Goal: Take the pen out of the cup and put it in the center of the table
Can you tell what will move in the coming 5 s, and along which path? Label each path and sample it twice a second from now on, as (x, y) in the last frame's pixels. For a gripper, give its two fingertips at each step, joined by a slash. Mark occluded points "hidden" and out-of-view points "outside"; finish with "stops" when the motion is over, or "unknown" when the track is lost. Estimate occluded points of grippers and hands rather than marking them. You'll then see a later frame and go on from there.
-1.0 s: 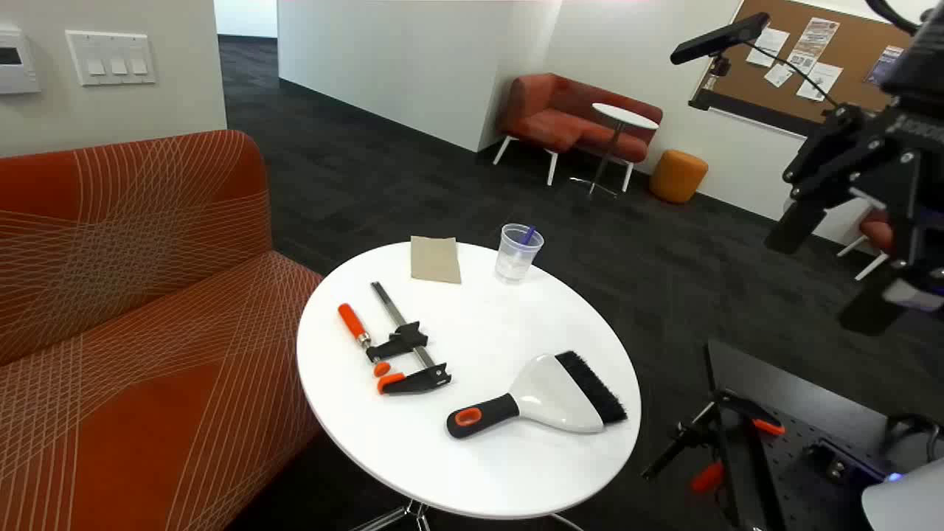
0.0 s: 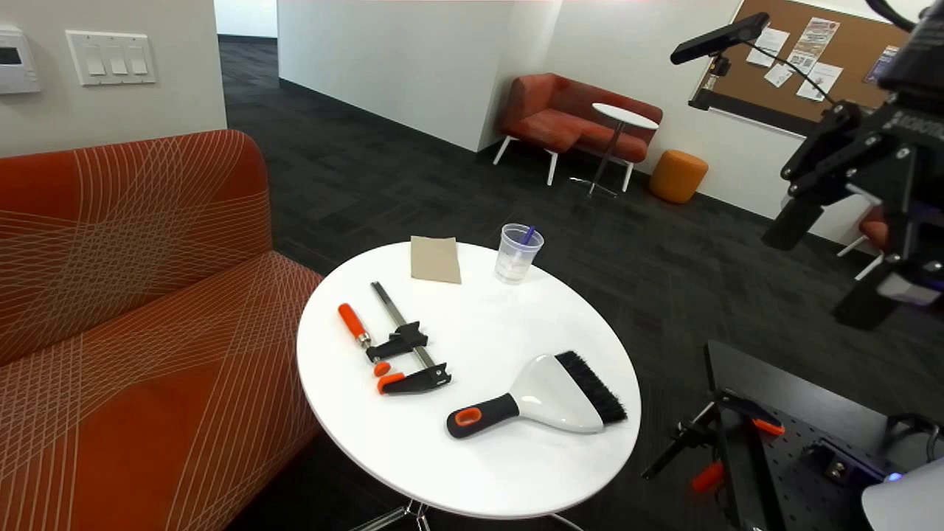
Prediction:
gripper: (771, 247)/(840, 319) (708, 153)/(727, 173) (629, 126)/(596, 114) (595, 147)/(548, 127) (597, 144)/(548, 122) (586, 144)/(536, 118) (567, 169)/(523, 142) (556, 199)/(520, 172) (557, 208)/(521, 182) (560, 215)/(524, 190) (547, 226)/(523, 210)

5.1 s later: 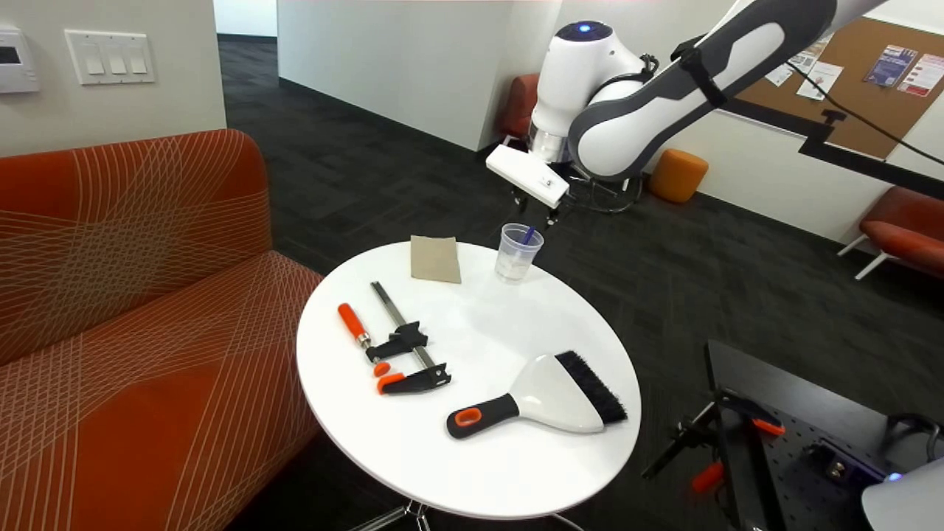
white pen with purple cap: (519, 252) (519, 252) (519, 252) (518, 252) (516, 252) (518, 244) (531, 221) (537, 203) (522, 216) (499, 255) (489, 283)
gripper: (544, 227)/(521, 213) (537, 231)/(520, 220) (532, 237)/(516, 227) (530, 241)/(516, 233) (525, 242)/(520, 239) (531, 231)/(526, 228) (547, 205)/(542, 201) (559, 182)/(553, 178) (539, 198)/(533, 194) (513, 237)/(507, 233) (497, 272)/(490, 269)

